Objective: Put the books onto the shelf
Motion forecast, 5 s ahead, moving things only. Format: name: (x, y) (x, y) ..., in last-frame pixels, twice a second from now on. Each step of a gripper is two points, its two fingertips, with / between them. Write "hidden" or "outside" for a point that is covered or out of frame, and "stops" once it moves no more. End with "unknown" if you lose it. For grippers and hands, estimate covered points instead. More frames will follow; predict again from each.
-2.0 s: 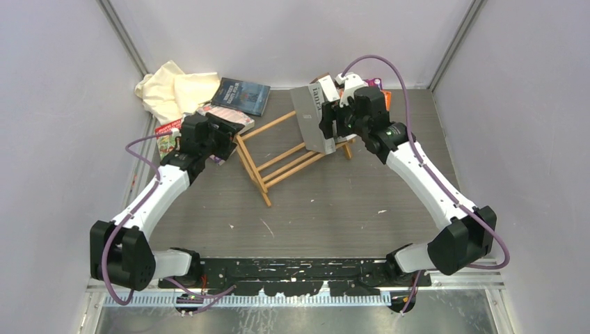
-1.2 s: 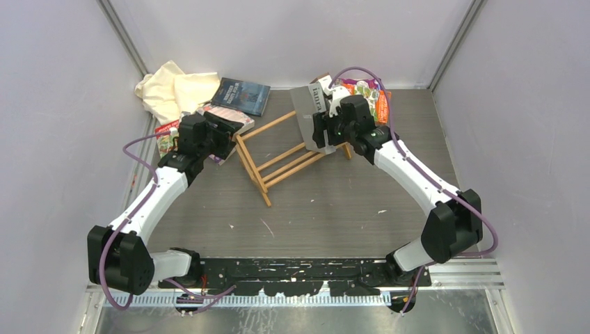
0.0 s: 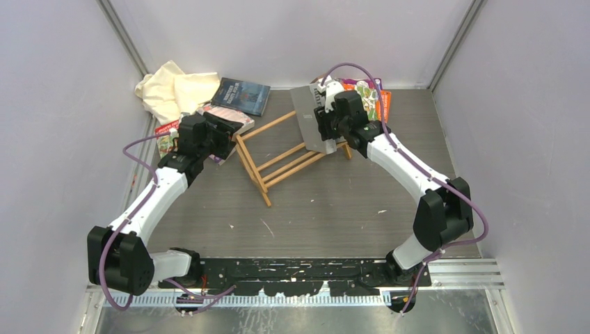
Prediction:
robot's left gripper: (235, 142)/(240, 124) (234, 142)/(240, 124) (234, 142)/(239, 124) (235, 143)/(239, 125) (234, 142)/(239, 124) (234, 141)/(239, 124) (232, 145)/(240, 122) (224, 140)/(233, 117) (213, 149)/(224, 126) stops
robot's right gripper: (320, 129)/(332, 124) (322, 129)/(329, 126) (323, 128)/(330, 124) (323, 127)/(334, 121) (320, 125)/(336, 118) (323, 117)/(341, 109) (348, 89)/(374, 88) (389, 90)/(410, 102) (383, 99)/(399, 111) (376, 97)/(391, 107) (373, 97)/(387, 108)

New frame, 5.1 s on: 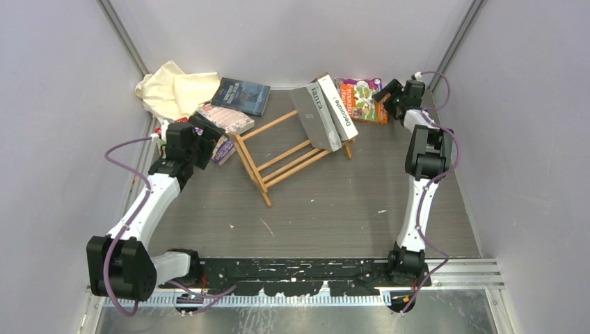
orange paperback book: (363, 103) (360, 103) (358, 103) (369, 98) (375, 96) (373, 76) (368, 51) (348, 45) (302, 74) (279, 87) (274, 89)
robot's left gripper: (211, 152)/(222, 130) (211, 152)/(221, 130) (210, 153)/(220, 131) (207, 150)/(217, 128) (206, 147)/(215, 124) (205, 143)/(214, 119) (214, 135)/(217, 110) (221, 122)/(217, 96) (250, 122)/(248, 96) (254, 124)/(254, 100) (260, 122)/(262, 97)
robot's right gripper: (373, 97)/(385, 109) (377, 100)/(378, 103) (378, 102)/(381, 106) (392, 92)/(394, 95) (400, 87)/(403, 92) (413, 66)/(416, 70) (428, 33)/(431, 38) (366, 35)/(369, 40) (309, 72)/(314, 74) (307, 73)/(312, 75) (303, 74)/(307, 77)

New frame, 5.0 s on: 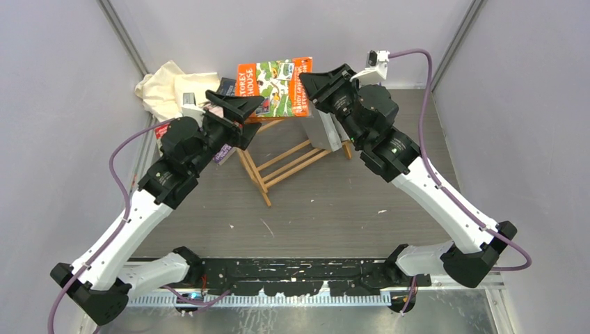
orange paperback book: (274, 89) (267, 92) (259, 100) (264, 105) (275, 107) (277, 120) (268, 133) (261, 151) (259, 154) stops
robot's left gripper: (260, 122)/(262, 97) (262, 113)/(263, 94) (255, 108)/(255, 104) (256, 111)/(259, 107) (271, 110)/(278, 108) (275, 123)/(282, 122) (268, 133)/(275, 131) (257, 145)/(263, 143) (257, 150)/(263, 147) (255, 154)/(261, 151) (252, 154)/(261, 149)
robot's right gripper: (302, 75)/(307, 77) (296, 79)/(301, 83) (294, 98)/(299, 101) (300, 104)/(306, 109) (322, 95)/(332, 104) (309, 106)/(311, 107) (292, 114)/(294, 115) (281, 126)/(282, 127) (274, 134)/(276, 134) (272, 140)/(273, 140) (270, 143)/(272, 143)

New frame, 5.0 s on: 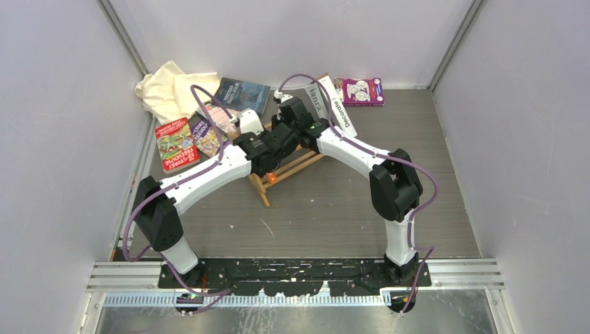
robot's left gripper: (251, 154)/(261, 149) (249, 152)/(265, 144) (247, 133)/(265, 122) (223, 156)/(241, 145) (224, 163)/(242, 153) (227, 164)/(245, 155) (225, 160)/(243, 150) (220, 155)/(237, 145) (217, 149)/(236, 139) (215, 135)/(239, 124) (211, 129)/(235, 117)
robot's right gripper: (270, 144)/(271, 144) (269, 147)/(270, 147) (266, 151)/(267, 150) (261, 159)/(262, 158) (255, 157)/(256, 157) (255, 159)/(256, 158) (258, 157)/(265, 155) (263, 141)/(272, 138) (267, 106)/(284, 102) (338, 49)/(360, 53) (389, 58)/(407, 71)

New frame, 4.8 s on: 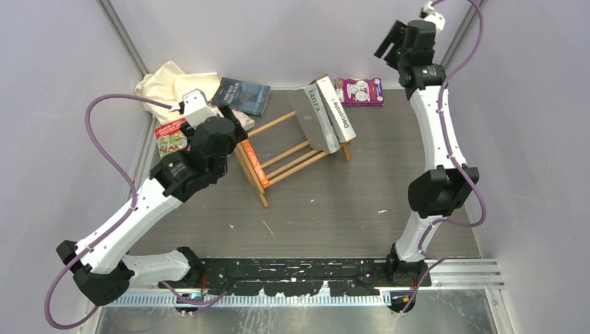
robot's left gripper: (213, 131)/(236, 120) (212, 128)/(236, 116) (219, 128)/(242, 116) (220, 126)/(242, 114) (219, 129)/(240, 117) (215, 133)/(236, 120) (215, 134)/(236, 121) (218, 136)/(239, 124) (221, 140)/(242, 127) stops
robot's right gripper: (380, 48)/(400, 58) (378, 79)/(394, 91) (373, 81)/(388, 93) (371, 92)/(385, 103) (376, 97)/(377, 98) (375, 100)/(375, 100) (365, 95)/(370, 98) (364, 94)/(369, 96) (368, 103)/(372, 106) (372, 118)/(382, 123) (369, 94)/(385, 103)

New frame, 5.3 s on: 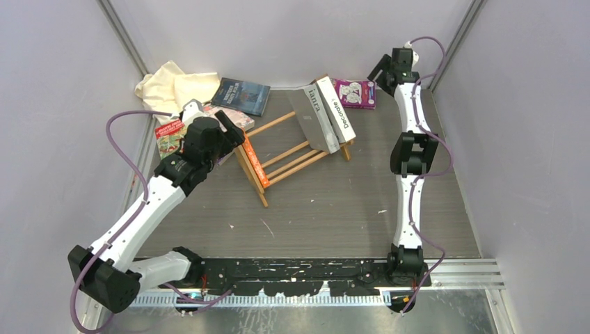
magenta paperback book: (351, 93) (348, 93) (345, 93) (342, 93) (335, 94) (324, 95) stops
robot's left gripper: (221, 143)/(240, 130) (220, 140)/(239, 127) (217, 140)/(237, 128) (215, 142)/(235, 129) (214, 141)/(233, 128) (212, 140)/(231, 127) (207, 135)/(225, 120) (202, 107)/(215, 90) (214, 103)/(221, 86) (207, 109)/(214, 92) (199, 130)/(207, 112)
robot's right gripper: (370, 80)/(385, 90) (363, 94)/(375, 103) (366, 100)/(368, 101) (365, 101)/(365, 101) (353, 104)/(353, 104) (340, 111)/(340, 111) (346, 105)/(350, 107) (351, 81)/(357, 87) (348, 98)/(358, 106) (361, 112)/(373, 119) (374, 136)/(389, 144)

